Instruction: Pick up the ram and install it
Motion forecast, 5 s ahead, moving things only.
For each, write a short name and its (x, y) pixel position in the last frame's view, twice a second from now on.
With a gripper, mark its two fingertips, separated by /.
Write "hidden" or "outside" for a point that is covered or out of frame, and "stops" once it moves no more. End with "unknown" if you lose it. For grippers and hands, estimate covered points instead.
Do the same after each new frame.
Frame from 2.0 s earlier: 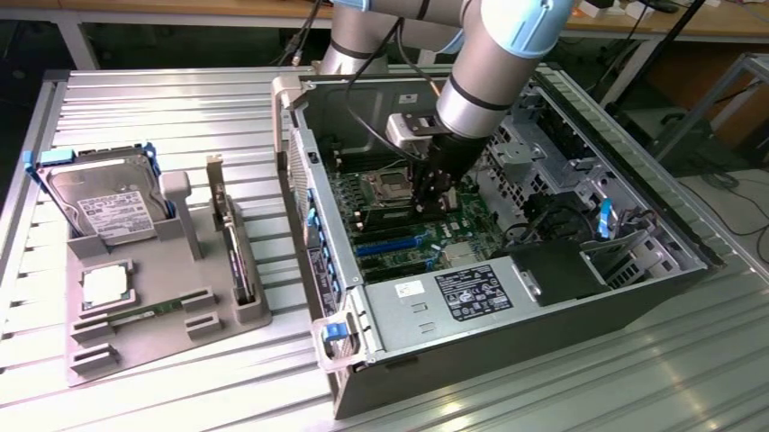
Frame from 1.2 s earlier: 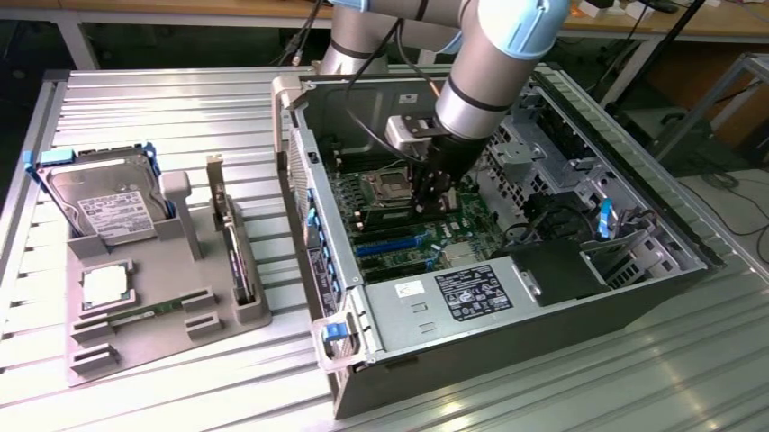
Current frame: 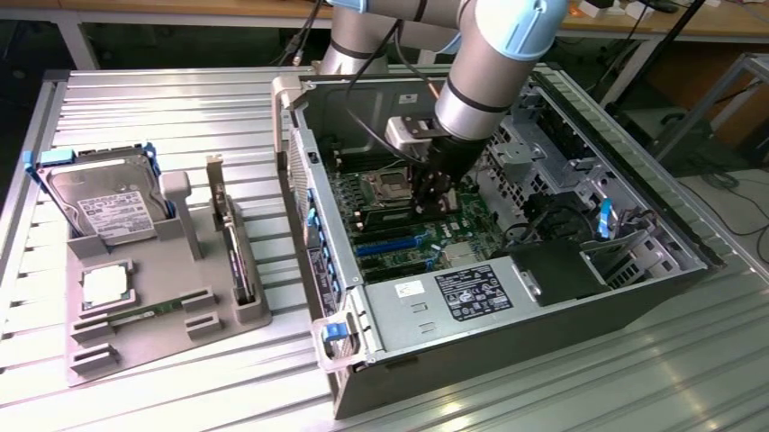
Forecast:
gripper: (416, 214)/(417, 216) (415, 214)/(417, 216) (415, 213)/(417, 216) (416, 214)/(417, 217) (418, 205)/(421, 211) (435, 199)/(435, 199) (446, 194)/(446, 194) (447, 194)/(447, 194) (447, 194)/(447, 194) (445, 200)/(445, 200) (444, 206)/(444, 206)

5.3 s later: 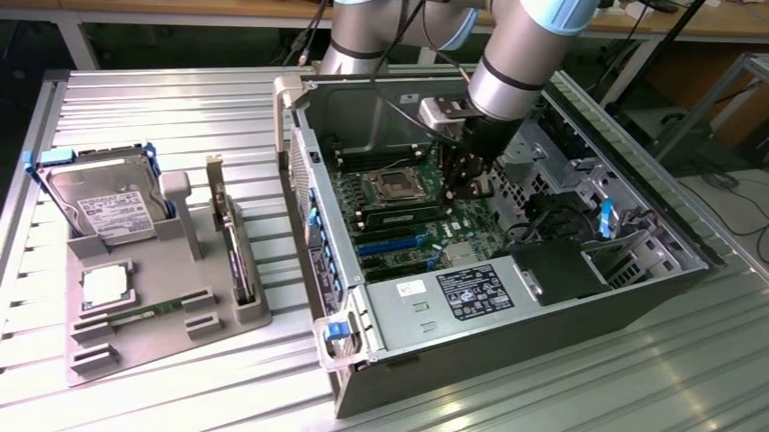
gripper: (442, 201)/(443, 201) (426, 203)/(426, 203) (412, 205)/(412, 206) (397, 205)/(397, 205) (380, 209)/(380, 209) (377, 213)/(377, 213) (385, 215)/(385, 215) (412, 205)/(412, 205) (434, 198)/(434, 198) (448, 182)/(449, 182) (452, 176)/(452, 176)

